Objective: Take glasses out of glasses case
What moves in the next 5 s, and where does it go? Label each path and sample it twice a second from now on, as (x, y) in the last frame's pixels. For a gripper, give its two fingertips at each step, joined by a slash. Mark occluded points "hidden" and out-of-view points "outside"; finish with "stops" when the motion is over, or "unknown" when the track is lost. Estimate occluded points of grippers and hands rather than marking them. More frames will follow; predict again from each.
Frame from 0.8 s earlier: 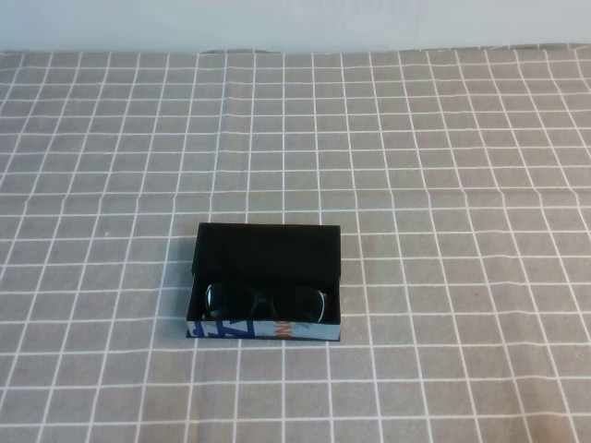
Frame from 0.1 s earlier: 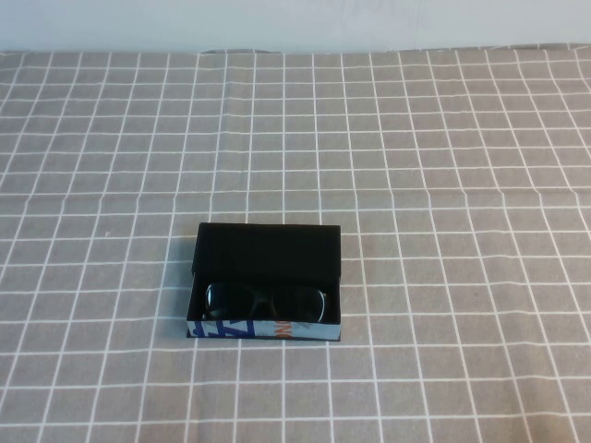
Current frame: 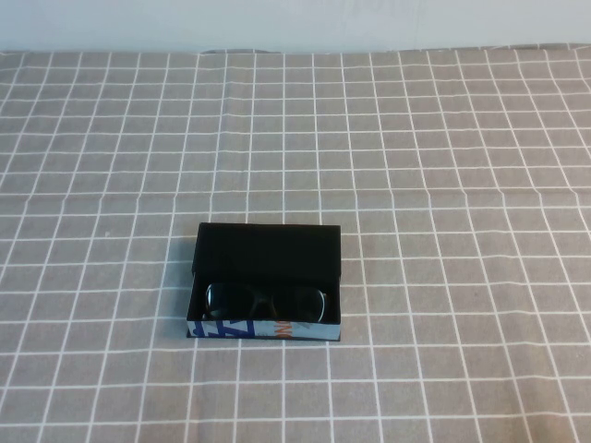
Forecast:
black sunglasses: (265, 303) (265, 303) (265, 303) (265, 303) (266, 307) (268, 314) (268, 314) (268, 313) (272, 303) (294, 260) (340, 246)
black glasses case with printed front: (265, 281) (265, 281) (265, 281) (265, 281) (266, 286) (268, 293) (268, 293) (268, 293) (268, 290) (270, 283) (272, 279)
robot's right gripper: outside outside outside (582, 354)/(582, 354) (357, 288)/(357, 288) (263, 303)/(269, 276) (268, 310)/(272, 283) (266, 310)/(269, 284) (266, 321)/(269, 295) (271, 305)/(272, 300) (352, 225)/(357, 222)

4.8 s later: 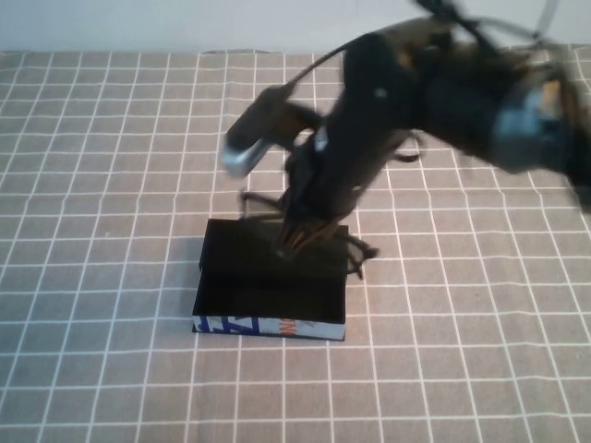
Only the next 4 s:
black sunglasses: (307, 234) (389, 264) (452, 289) (447, 292) stops
robot's right gripper: (291, 240)/(294, 236) (443, 268)/(448, 268) (447, 273)/(461, 275) (476, 285)/(500, 286) (577, 345)/(577, 345) outside outside outside outside

